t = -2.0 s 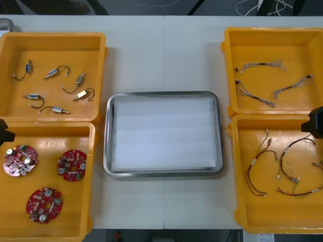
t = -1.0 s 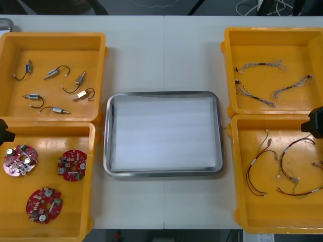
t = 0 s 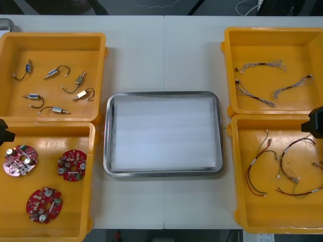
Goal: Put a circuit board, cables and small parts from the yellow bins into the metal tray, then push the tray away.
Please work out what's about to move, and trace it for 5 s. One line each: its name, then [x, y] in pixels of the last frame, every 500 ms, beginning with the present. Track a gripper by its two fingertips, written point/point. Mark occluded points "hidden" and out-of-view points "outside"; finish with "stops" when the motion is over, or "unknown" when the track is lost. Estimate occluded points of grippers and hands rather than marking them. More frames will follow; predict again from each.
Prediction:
robot's left gripper: [12, 138]/outside [12, 138]/outside [12, 138]/outside [12, 139]/outside [16, 145]/outside [25, 154]/[8, 152] [38, 159]/[22, 156] [44, 159]/[28, 156] [43, 163]/[27, 160] [37, 163]/[32, 162] [28, 165]/[22, 164]
robot's right gripper: [302, 129]/[322, 131] [302, 129]/[322, 131] [302, 129]/[322, 131] [302, 129]/[322, 131] [304, 132]/outside outside outside [318, 175]/outside [309, 177]/[322, 193] [301, 181]/[311, 197] [299, 185]/[309, 201]

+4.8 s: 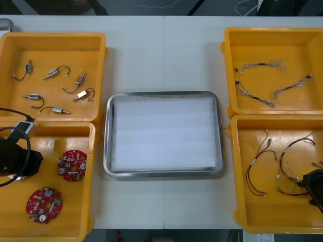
red round circuit board: [21, 164] [12, 155] [21, 141] [59, 127] [94, 127] [120, 140] [128, 146] [132, 149] stops
red and black cable: [308, 185] [308, 185] [308, 184] [315, 188] [320, 203] [322, 182] [319, 138] [313, 131] [309, 140] [293, 136] [258, 132]
robot's left gripper: [36, 164]/[31, 163] [17, 164]/[11, 163] [31, 142]/[26, 140] [71, 133]/[66, 130] [113, 135]/[108, 131] [134, 147]/[130, 144] [144, 152]/[140, 149] [149, 158]/[137, 150] [149, 151]/[134, 143] [125, 108]/[107, 105] [84, 78]/[66, 81]
robot's right gripper: [299, 185]/[310, 201] [301, 188]/[308, 198] [304, 193]/[304, 193] [320, 194]/[320, 194] outside outside outside outside [319, 146]/[320, 146] [301, 138]/[301, 138] [266, 133]/[266, 133]

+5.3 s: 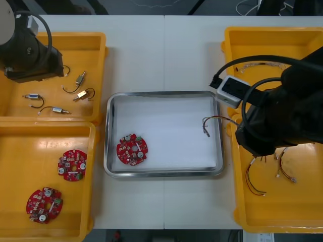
red and black cable: [238, 130] [207, 137] [191, 142] [181, 146] [180, 147] [179, 145] stops
small solenoid with black wire: hidden [25, 70] [25, 70] hidden hidden [25, 70] [25, 70] [25, 71] [17, 71] [7, 68] [26, 75]
robot's left gripper: [60, 75]/[42, 79] [43, 68]/[25, 70] [41, 67]/[25, 71] [43, 70]/[28, 71] [43, 66]/[27, 67] [40, 68]/[25, 70] [39, 68]/[24, 70] [36, 69]/[31, 69] [33, 72]/[28, 73] [16, 72]/[9, 72] [41, 73]/[35, 72]
robot's right gripper: [240, 130]/[240, 129] [206, 131]/[206, 131] [185, 133]/[185, 133] [179, 145]/[179, 145] [181, 149]/[181, 147] [184, 152]/[182, 135] [194, 141]/[194, 124] [201, 121]/[204, 102] [224, 96]/[230, 76] [268, 70]/[280, 51] [299, 65]/[317, 51]

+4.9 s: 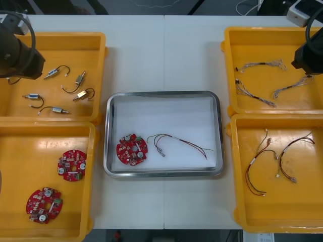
small solenoid with black wire: [18, 73] [77, 86] [96, 105] hidden hidden [121, 124] stops
white wire bundle: [293, 86] [293, 86] [293, 86] [293, 86] [293, 86] [293, 86] [293, 86] [293, 86] [292, 86] [293, 81] [301, 67]
robot's left gripper: [34, 74]/[27, 74] [91, 85]/[86, 85] [112, 108]/[106, 107] [122, 118]/[117, 117] [125, 121]/[121, 119] [131, 122]/[116, 119] [132, 121]/[117, 117] [122, 105]/[105, 102] [101, 81]/[84, 81] [68, 70]/[50, 74] [46, 73]/[29, 81]
robot's right gripper: [295, 65]/[312, 50] [316, 76]/outside [313, 77]/outside [296, 66]/[314, 73] [294, 65]/[308, 75] [289, 71]/[300, 82] [278, 84]/[287, 95] [277, 88]/[285, 100] [282, 94]/[282, 94] [286, 91]/[286, 91] [298, 76]/[298, 76]

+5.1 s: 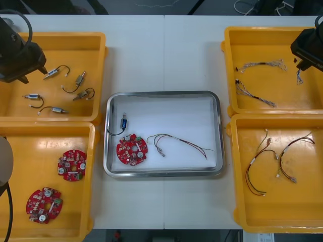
white wire bundle: [303, 64] [281, 49] [239, 56] [206, 83] [182, 102] [180, 113] stops
small solenoid with black wire: [34, 99] [34, 99] [34, 99] [34, 99] [34, 99] [33, 98] [40, 89] [50, 77] [64, 74] [87, 83] [109, 93]
robot's left gripper: [45, 74]/[28, 83] [43, 84]/[29, 93] [43, 90]/[32, 101] [43, 94]/[32, 104] [40, 96]/[34, 101] [38, 97]/[35, 100] [35, 89]/[31, 92] [45, 79]/[40, 83] [75, 66]/[70, 69] [95, 78]/[90, 80] [114, 95]/[108, 95]
robot's right gripper: [299, 69]/[300, 69] [283, 55]/[283, 55] [248, 61]/[249, 60] [207, 84]/[207, 84] [191, 102]/[191, 102] [187, 115]/[187, 115] [190, 120]/[191, 110] [193, 126]/[194, 110] [212, 115]/[217, 98] [244, 81]/[256, 65] [294, 92]/[314, 84]

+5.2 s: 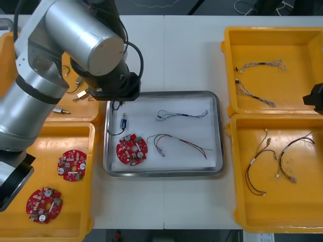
small solenoid with black wire: [118, 97] [133, 110] [135, 118] stops
robot's left gripper: [127, 99]/[121, 99] [143, 113]/[138, 113] [143, 121]/[138, 120] [148, 122]/[133, 120] [145, 110]/[128, 109] [133, 89]/[115, 90] [101, 91]/[83, 91] [63, 104]/[45, 106] [36, 121]/[17, 125] [21, 135]/[0, 137] [17, 139]/outside
robot's right gripper: [305, 101]/outside [309, 126]/outside [310, 133]/outside [309, 132]/outside [305, 133]/outside [296, 135]/[314, 135] [271, 135]/[287, 130] [238, 139]/[251, 127] [221, 147]/[231, 132] [177, 162]/[180, 144] [163, 180]/[164, 161]

